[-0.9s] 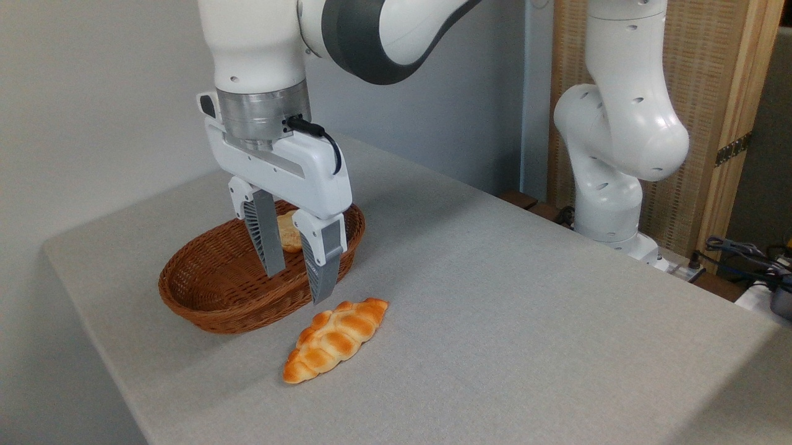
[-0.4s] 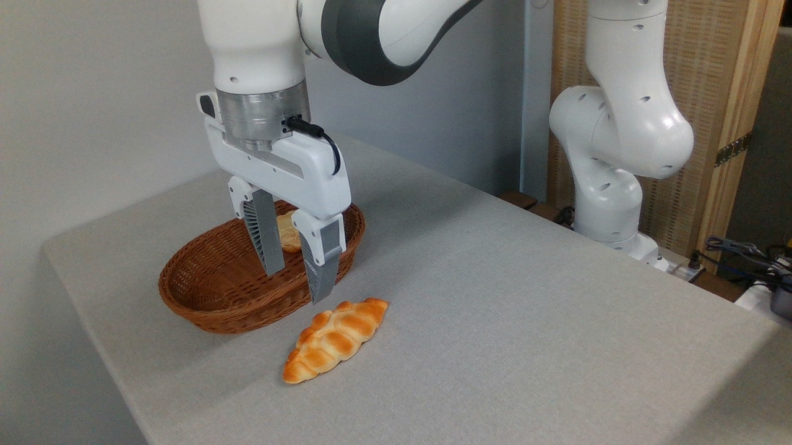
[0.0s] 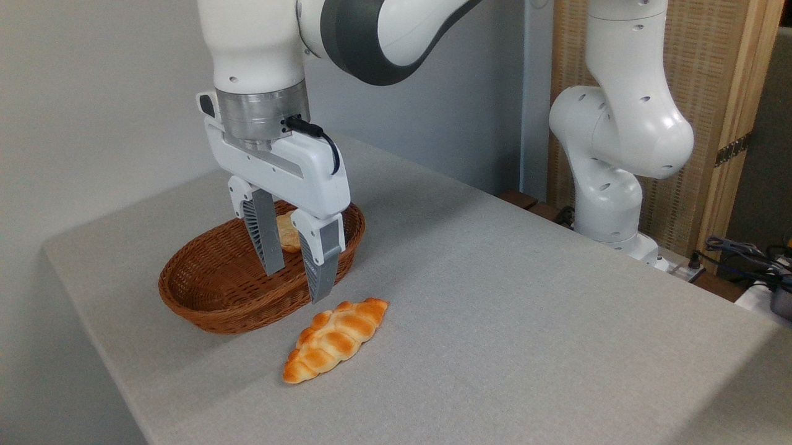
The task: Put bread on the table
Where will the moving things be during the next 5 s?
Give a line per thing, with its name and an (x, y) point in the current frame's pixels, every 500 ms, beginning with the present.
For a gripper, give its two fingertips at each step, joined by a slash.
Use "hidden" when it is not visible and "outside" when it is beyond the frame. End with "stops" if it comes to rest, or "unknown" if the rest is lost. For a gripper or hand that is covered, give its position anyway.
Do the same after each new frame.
round pale bread roll: (296, 231) (296, 231) (296, 231) (296, 231) (296, 231) (295, 232) (294, 232) (290, 232) (277, 229) (321, 262) (365, 315)
robot gripper: (273, 272)/(319, 299) (267, 262)/(311, 289) (257, 226)/(295, 256) (270, 209)/(302, 235) (277, 215)/(306, 240) (277, 220)/(304, 244) (278, 223)/(302, 245) (278, 225)/(293, 239) (266, 221)/(281, 235) (310, 254)/(328, 269) (336, 284)/(364, 306)

